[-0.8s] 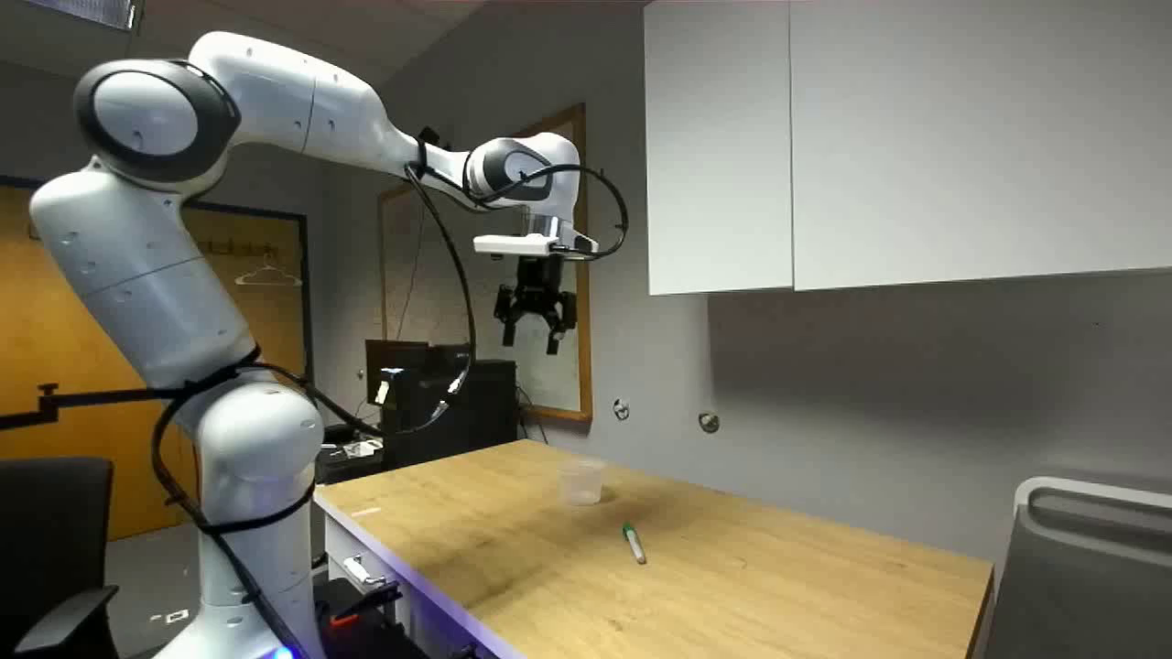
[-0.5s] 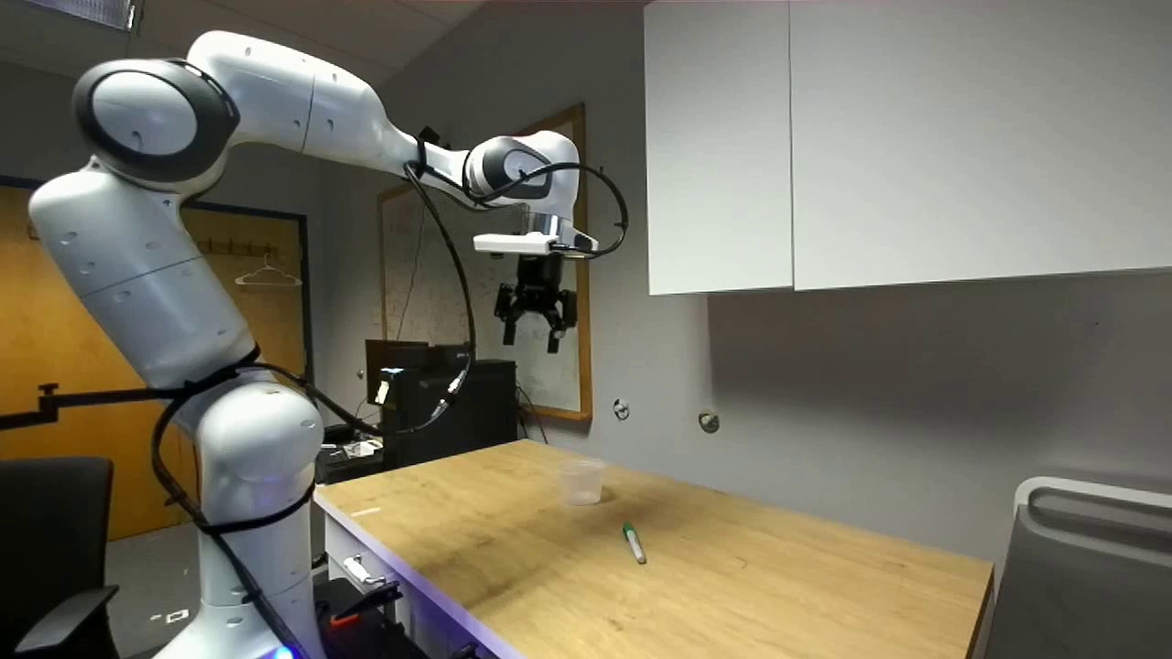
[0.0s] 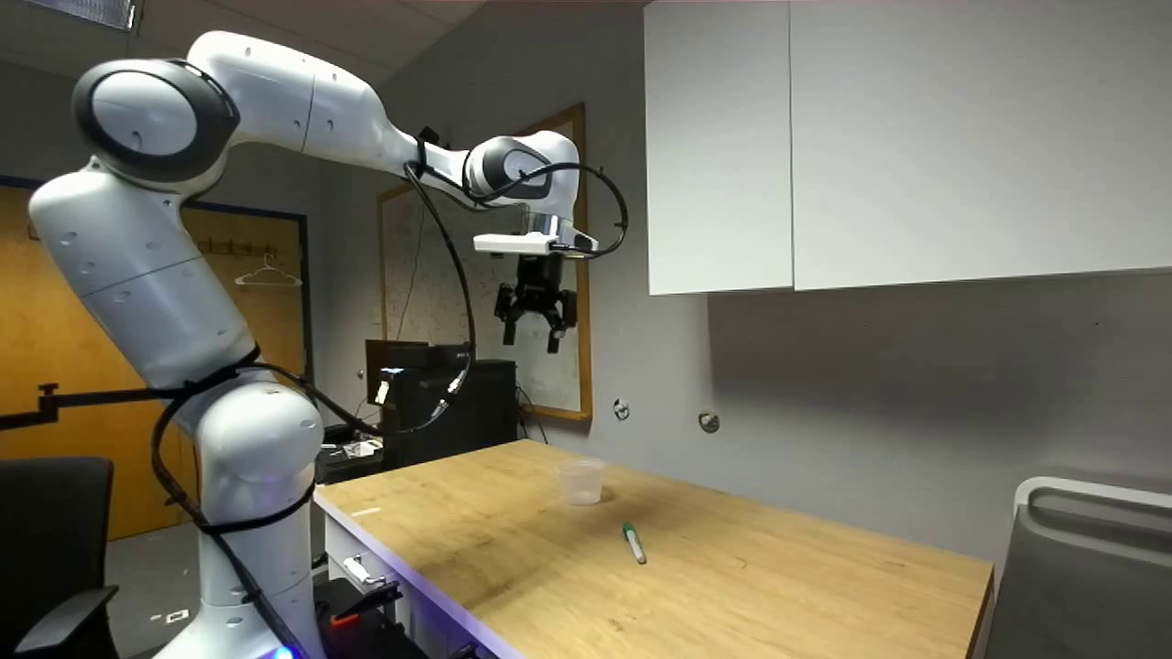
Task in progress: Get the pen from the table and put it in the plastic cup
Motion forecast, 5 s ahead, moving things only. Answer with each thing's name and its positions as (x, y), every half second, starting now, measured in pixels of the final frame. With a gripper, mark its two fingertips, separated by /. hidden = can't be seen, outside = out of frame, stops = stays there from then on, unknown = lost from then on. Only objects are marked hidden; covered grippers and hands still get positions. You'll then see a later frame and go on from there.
gripper: (552, 352)/(510, 344) (552, 352)/(510, 344) (558, 357)/(517, 350) (584, 394)/(539, 385) (621, 443)/(574, 431) (653, 466)/(606, 457) (654, 493)/(608, 484) (665, 512)/(618, 501) (660, 528)/(612, 516) (650, 543)/(603, 530) (640, 549)/(616, 542)

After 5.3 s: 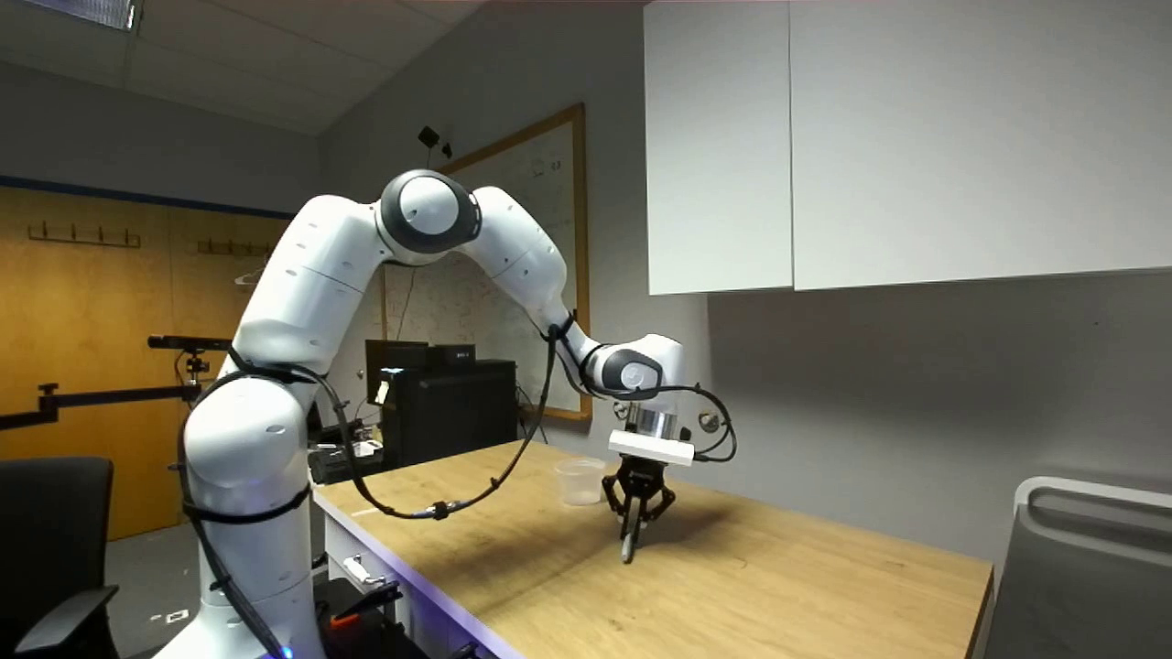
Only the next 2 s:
green and white pen: (630, 536) (628, 478) (616, 451) (601, 431) (592, 419)
gripper: (634, 541)/(624, 539) (632, 487)/(623, 486) (620, 424)/(612, 423) (597, 412)/(591, 411) (593, 426)/(587, 425)

